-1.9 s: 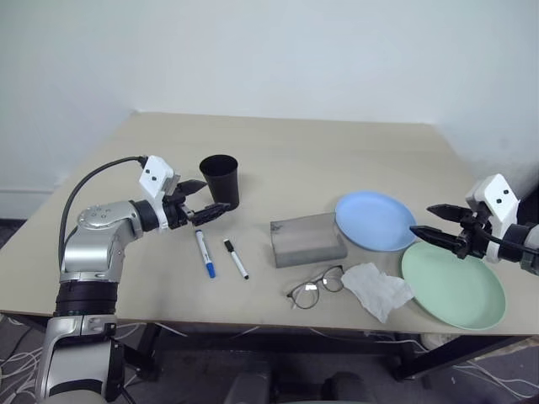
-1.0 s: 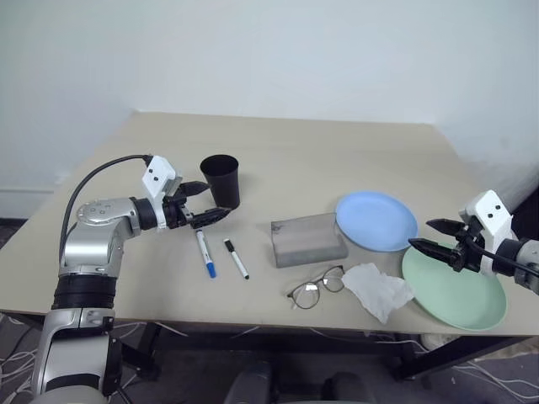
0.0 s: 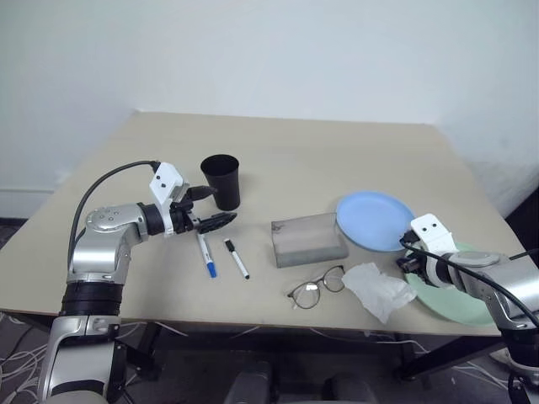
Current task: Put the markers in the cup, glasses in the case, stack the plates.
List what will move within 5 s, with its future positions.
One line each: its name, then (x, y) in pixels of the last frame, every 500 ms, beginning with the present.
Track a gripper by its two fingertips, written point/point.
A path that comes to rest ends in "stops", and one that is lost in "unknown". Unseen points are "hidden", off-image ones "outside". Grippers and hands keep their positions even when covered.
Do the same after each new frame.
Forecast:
green plate: (456, 284) (457, 282) (459, 281) (462, 275) (464, 262) (461, 230) (408, 192) (381, 209) (372, 217) stops
right gripper: (408, 249)/(397, 262) (408, 251)/(395, 261) (409, 254)/(393, 260) (413, 256)/(400, 262) (417, 252)/(412, 257) (418, 226)/(414, 231) (377, 206)/(374, 211) (360, 226)/(357, 230) (354, 226)/(346, 239) (368, 252)/(356, 278) (376, 266)/(362, 293)

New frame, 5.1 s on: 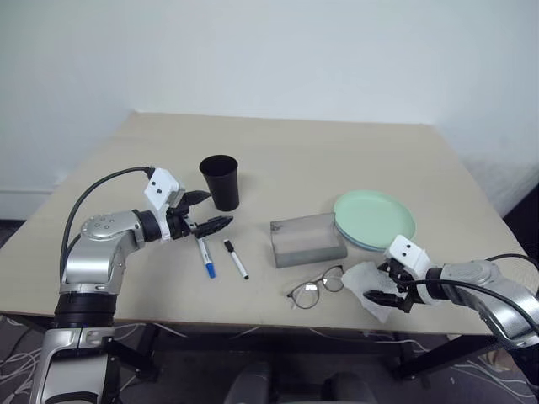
white tissue: (376, 290) (374, 289) (372, 270) (377, 208) (375, 217) stops
eyeglasses: (318, 287) (318, 287) (318, 287) (318, 287) (318, 287) (318, 287) (318, 287) (318, 287) (320, 287) (323, 288) (322, 276)
left gripper: (211, 194)/(233, 217) (211, 194)/(233, 217) (212, 194)/(234, 217) (218, 195)/(239, 218) (234, 201)/(252, 226) (270, 228)/(286, 253) (307, 254)/(319, 280) (323, 273)/(331, 292) (325, 284)/(330, 292) (327, 286)/(330, 290) (325, 272)/(327, 277)
right gripper: (377, 268)/(363, 294) (372, 278)/(365, 291) (370, 266)/(367, 271) (378, 202)/(373, 208) (388, 194)/(373, 209) (385, 202)/(369, 223) (383, 210)/(365, 236) (382, 214)/(364, 242) (383, 216)/(363, 242) stops

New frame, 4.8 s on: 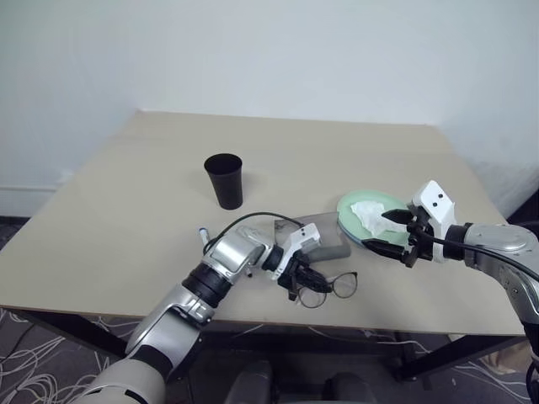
eyeglasses: (326, 289) (315, 257) (311, 256) (307, 256) (305, 256) (305, 256) (305, 256) hidden hidden hidden hidden
gray glasses case: (311, 239) (311, 239) (310, 244) (309, 248) (308, 251) (308, 251) (308, 252) (309, 258) stops
left gripper: (329, 286)/(332, 290) (318, 252)/(319, 256) (313, 253)/(315, 257) (309, 254)/(311, 258) (306, 246)/(309, 252) (303, 213)/(306, 218) (299, 214)/(302, 218) (296, 241)/(298, 245) (286, 241)/(289, 247) (249, 215)/(267, 228) (219, 224)/(252, 229)
right gripper: (381, 215)/(360, 242) (378, 215)/(358, 242) (377, 214)/(357, 242) (376, 214)/(356, 242) (373, 213)/(354, 241) (371, 212)/(353, 241) (379, 211)/(363, 243) (387, 209)/(372, 244) (387, 209)/(372, 244) (381, 210)/(368, 243) (374, 210)/(362, 244)

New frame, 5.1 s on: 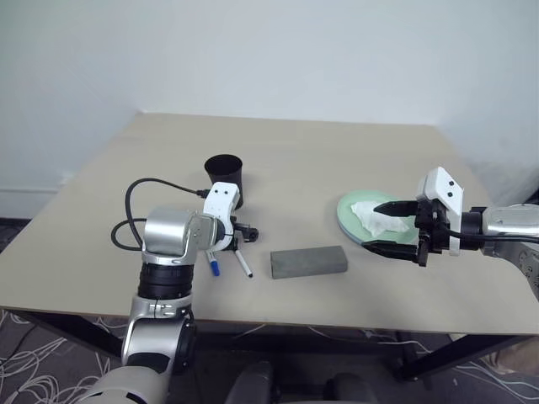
black-capped marker: (241, 257) (241, 257) (241, 260) (245, 252) (265, 212) (261, 140) hidden hidden hidden hidden hidden
left gripper: (214, 227)/(250, 231) (215, 236)/(251, 235) (224, 247)/(252, 245) (241, 240)/(248, 240) (273, 187)/(280, 189) (256, 99)/(262, 101) (220, 86)/(225, 88) (230, 110)/(235, 111) (211, 119)/(246, 120) (216, 124)/(256, 126) (200, 176)/(238, 176)
right gripper: (373, 210)/(360, 244) (373, 210)/(361, 245) (373, 210)/(361, 245) (372, 209)/(360, 244) (369, 206)/(356, 241) (363, 205)/(350, 240) (360, 204)/(347, 238) stops

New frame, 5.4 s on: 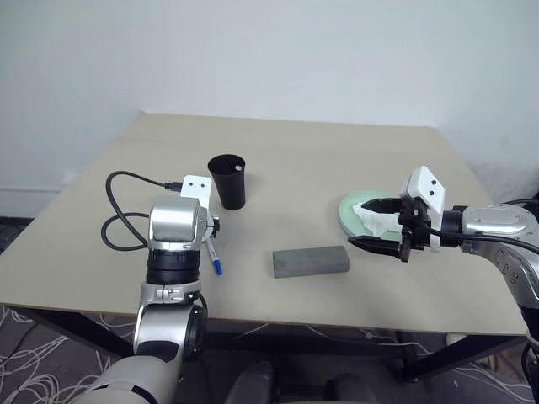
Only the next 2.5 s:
blue-capped marker: (212, 251) (213, 251) (230, 237) (280, 201) (247, 155) (234, 139)
left gripper: (181, 227)/(217, 225) (197, 240)/(216, 238) (230, 227)/(236, 229) (288, 186)/(293, 190) (248, 136)/(254, 138) (232, 117)/(238, 118)

